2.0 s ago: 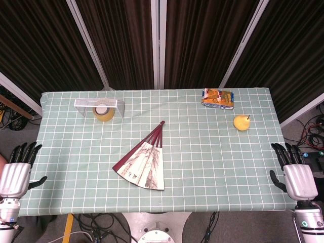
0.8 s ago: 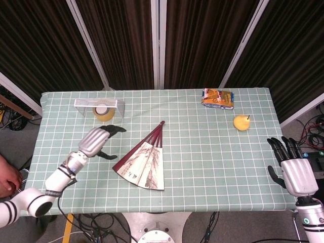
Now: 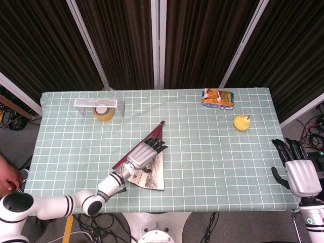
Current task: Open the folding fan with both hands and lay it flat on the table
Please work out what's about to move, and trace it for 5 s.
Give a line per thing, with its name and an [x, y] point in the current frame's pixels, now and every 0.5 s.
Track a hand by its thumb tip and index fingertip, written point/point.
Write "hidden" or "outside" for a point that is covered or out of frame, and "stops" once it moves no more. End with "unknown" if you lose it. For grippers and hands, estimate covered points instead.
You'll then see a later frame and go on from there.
paper folding fan with dark red ribs: [145, 161] [139, 159] [128, 152] [128, 152] [128, 154] [128, 156] [126, 158] [124, 156] [123, 142] [126, 127] [142, 134]
left robot hand: [151, 171]/[168, 147] [139, 166]/[154, 142] [125, 158]/[135, 133] [139, 145]/[143, 121] [143, 148]/[147, 130] [142, 147]/[146, 135] [139, 147]/[143, 138] [138, 143]/[140, 135] [135, 135]/[136, 126] [138, 130]/[138, 122] [144, 134]/[145, 127]
right robot hand: [273, 168]/[272, 140] [272, 169]/[272, 141] [273, 170]/[273, 142] [276, 169]/[277, 142] [277, 169]/[278, 142] [278, 170]/[280, 142] [279, 169]/[281, 141] [274, 166]/[277, 138] [247, 166]/[246, 138] [203, 163]/[197, 135] [177, 151]/[174, 124]

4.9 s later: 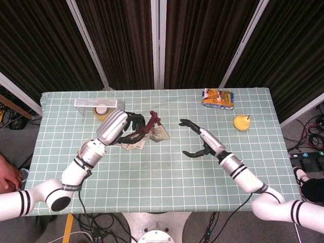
paper folding fan with dark red ribs: [140, 133] [148, 139] [145, 137] [147, 134] [143, 130] [140, 124] [140, 127] [142, 128] [146, 131] [151, 141] [156, 145]
left robot hand: [143, 134]/[144, 126] [149, 137]/[149, 130] [146, 137]/[146, 129] [139, 135]/[137, 128] [130, 132]/[130, 124] [119, 128]/[122, 117] [117, 132]/[122, 120] [119, 136]/[124, 122] [124, 140]/[128, 125] [131, 146]/[138, 129] [135, 157]/[144, 135]
right robot hand: [183, 151]/[179, 124] [156, 148]/[152, 123] [154, 138]/[156, 127] [162, 134]/[158, 125] [176, 132]/[170, 123] [191, 137]/[183, 123] [200, 144]/[191, 129] [202, 147]/[193, 133] [202, 152]/[192, 139] [203, 162]/[187, 142] [208, 173]/[193, 147]

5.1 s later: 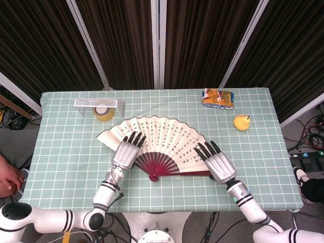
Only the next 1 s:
left robot hand: [136, 159]/[145, 136] [127, 157]/[136, 126] [61, 160]/[54, 129]
right robot hand: [209, 176]/[194, 148] [219, 168]/[209, 137] [261, 167]/[263, 137]

